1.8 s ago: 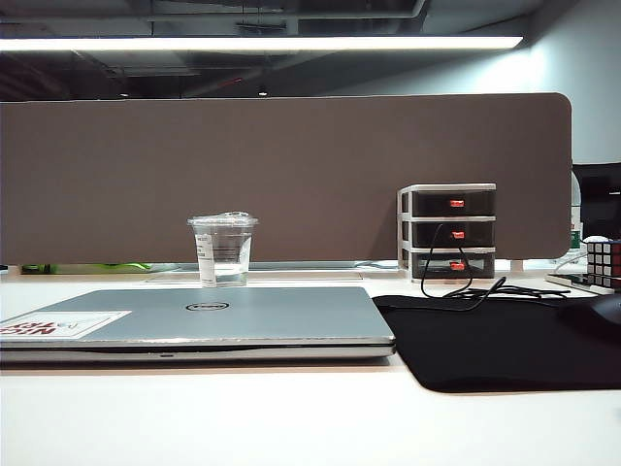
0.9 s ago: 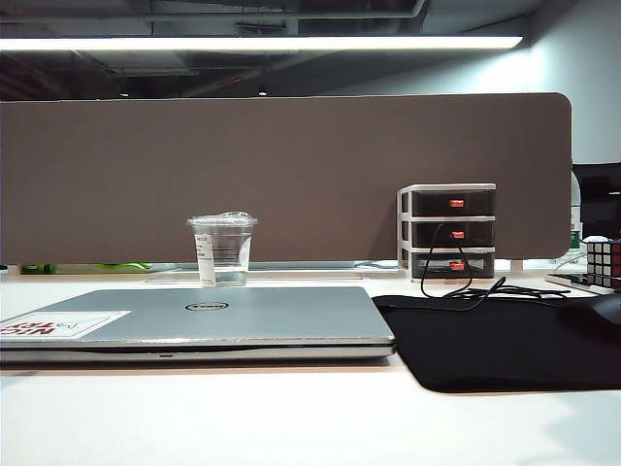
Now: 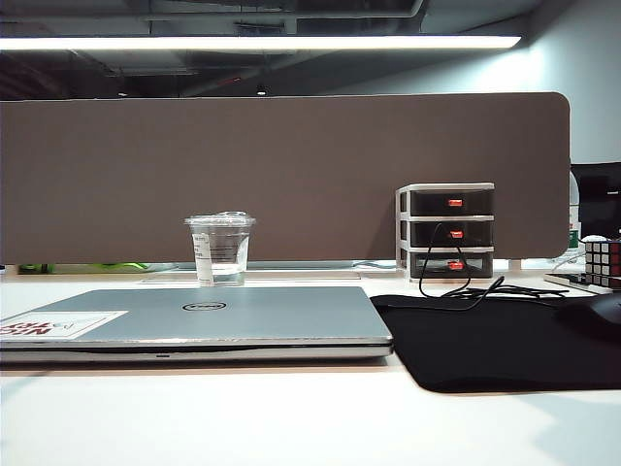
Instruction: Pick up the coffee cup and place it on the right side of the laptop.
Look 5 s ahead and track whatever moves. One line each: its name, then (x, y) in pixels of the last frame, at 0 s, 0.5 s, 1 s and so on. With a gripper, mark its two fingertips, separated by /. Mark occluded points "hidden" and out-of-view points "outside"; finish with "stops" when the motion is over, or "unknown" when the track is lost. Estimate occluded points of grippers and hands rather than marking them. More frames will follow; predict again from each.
clear plastic lidded coffee cup: (222, 249) (222, 249) (222, 249) (222, 249) (222, 249) (222, 249) (222, 249) (224, 249) (226, 249) (226, 249) (276, 214)
robot's left gripper: outside outside outside (34, 116)/(84, 94) (87, 170)/(126, 158) (133, 208)/(161, 204) (184, 247)/(200, 245) (229, 247)/(242, 245) (235, 255)/(254, 257) (237, 249)/(251, 251) (282, 214)/(290, 216)

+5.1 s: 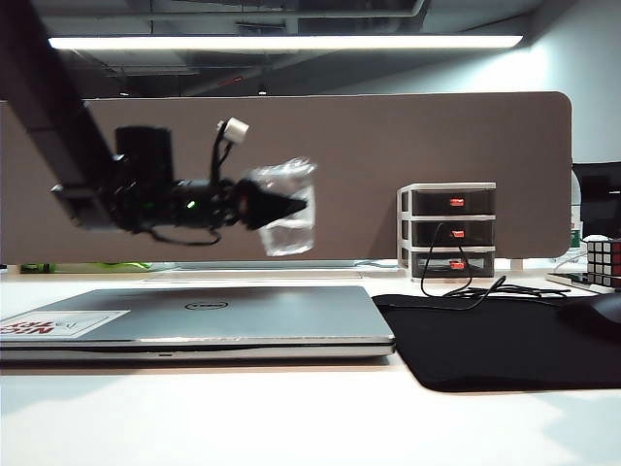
clear plastic lidded coffee cup: (284, 208) (436, 211) (494, 247) (497, 267) (493, 269) (485, 269) stops
robot's left gripper: (299, 200)/(306, 203) (486, 178)/(494, 178) (517, 248)/(526, 253) (525, 254)/(538, 261) (522, 262)/(537, 267) (458, 271)/(464, 269) (377, 258)/(373, 246) (312, 206)/(312, 193) (254, 167)/(254, 165) (194, 92)/(194, 91) (101, 23)/(102, 22)

